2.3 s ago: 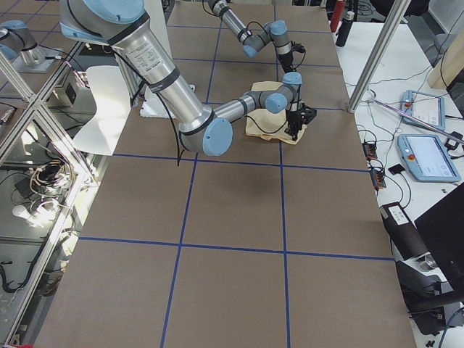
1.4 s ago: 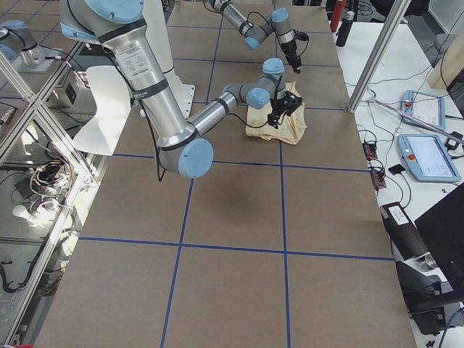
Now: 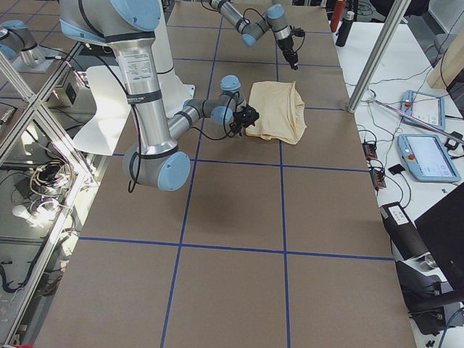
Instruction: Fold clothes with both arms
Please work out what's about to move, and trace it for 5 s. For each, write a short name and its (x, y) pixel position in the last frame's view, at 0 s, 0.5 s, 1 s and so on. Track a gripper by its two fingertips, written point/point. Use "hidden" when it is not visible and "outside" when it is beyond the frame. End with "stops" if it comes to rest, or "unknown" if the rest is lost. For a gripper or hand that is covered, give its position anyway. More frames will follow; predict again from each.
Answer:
pale yellow shirt: (276, 112) (276, 112) (276, 112) (268, 113) (238, 120) (233, 122) (231, 123) stops
robot's left gripper: (294, 69)/(296, 70) (294, 69)/(296, 70) (294, 69)/(296, 70) (292, 67)/(295, 68) (278, 63)/(280, 63) (259, 68)/(262, 67) (242, 76)/(245, 78) (233, 85)/(235, 88) (232, 89)/(234, 91) stops
robot's right gripper: (253, 127)/(241, 136) (251, 130)/(244, 135) (247, 130)/(246, 130) (227, 120)/(226, 120) (191, 123)/(191, 123) (194, 115)/(185, 120) (232, 103)/(217, 114) (250, 106)/(236, 117) stops

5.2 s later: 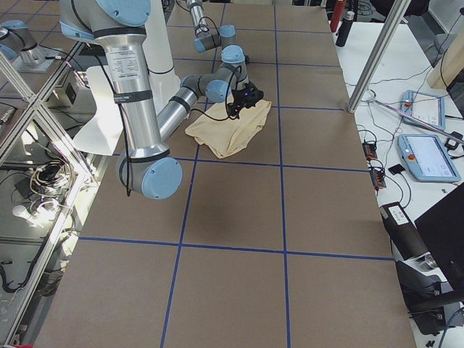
pale yellow shirt: (229, 124) (237, 121) (252, 112) (261, 107) stops
robot's left gripper: (234, 92)/(235, 93) (250, 88)/(250, 88) (285, 86)/(286, 86) (296, 81)/(298, 84) (289, 71)/(291, 73) (288, 69)/(290, 72) (288, 69)/(290, 72) (288, 69)/(290, 72) (288, 69)/(290, 72) (288, 69)/(290, 72) (284, 66)/(286, 68)
robot's right gripper: (253, 107)/(239, 118) (253, 107)/(239, 118) (253, 105)/(239, 116) (251, 100)/(238, 110) (239, 103)/(226, 112) (232, 110)/(218, 119) (231, 114)/(218, 122) (231, 115)/(218, 122) (230, 117)/(220, 123) (225, 119)/(225, 119) (225, 117)/(225, 117)

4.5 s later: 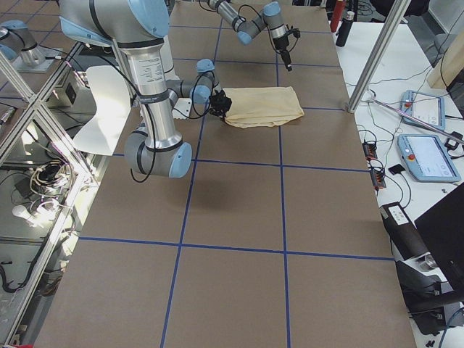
pale yellow shirt: (262, 107) (260, 107) (258, 107) (257, 107) (257, 107) (257, 107) (255, 107) (251, 105) (248, 104) (253, 104) (258, 104)
robot's left gripper: (288, 69)/(290, 72) (284, 66)/(286, 68) (256, 66)/(259, 67) (226, 78)/(230, 79) (224, 83)/(228, 85) (219, 88)/(223, 90) (219, 89)/(221, 90) (221, 89)/(221, 89) (214, 74)/(214, 74) (229, 70)/(229, 70) (256, 73)/(256, 73)
robot's right gripper: (225, 119)/(225, 119) (225, 117)/(225, 117) (219, 116)/(218, 116) (217, 117)/(217, 117) (217, 117)/(217, 117) (218, 116)/(217, 117) (218, 116)/(217, 117) (218, 116)/(217, 116) (211, 111)/(211, 112) (235, 104)/(235, 105) (263, 107)/(262, 107)

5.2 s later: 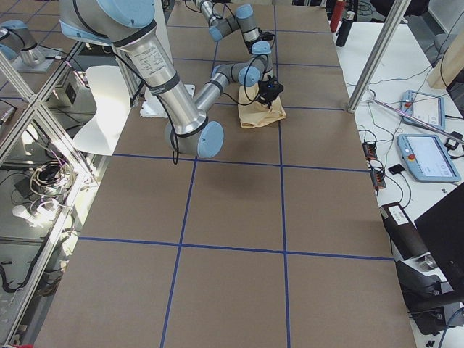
pale yellow shirt: (260, 104) (266, 104) (270, 104) stops
robot's left gripper: (263, 75)/(263, 75) (276, 81)/(276, 81) (282, 82)/(282, 82) (287, 80)/(288, 80) (293, 70)/(295, 70) (284, 49)/(284, 49) (279, 16)/(278, 17) outside outside outside outside
robot's right gripper: (269, 108)/(269, 109) (278, 111)/(278, 111) (286, 115)/(285, 115) (299, 108)/(290, 114) (312, 112)/(298, 121) (314, 138)/(304, 152) (312, 179)/(307, 199) (290, 217)/(291, 243) (278, 226)/(281, 252) (279, 224)/(281, 250) (275, 213)/(277, 238)

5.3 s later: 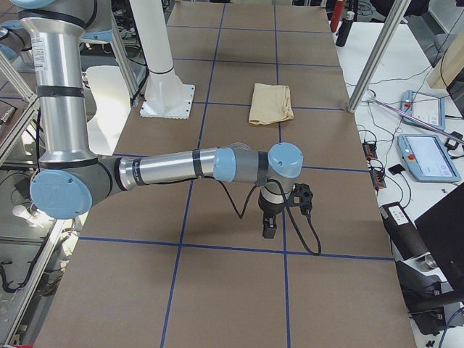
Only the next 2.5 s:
robot's right gripper: (265, 210)/(266, 235) (262, 209)/(263, 233) (255, 206)/(257, 231) (258, 201)/(261, 226) stops

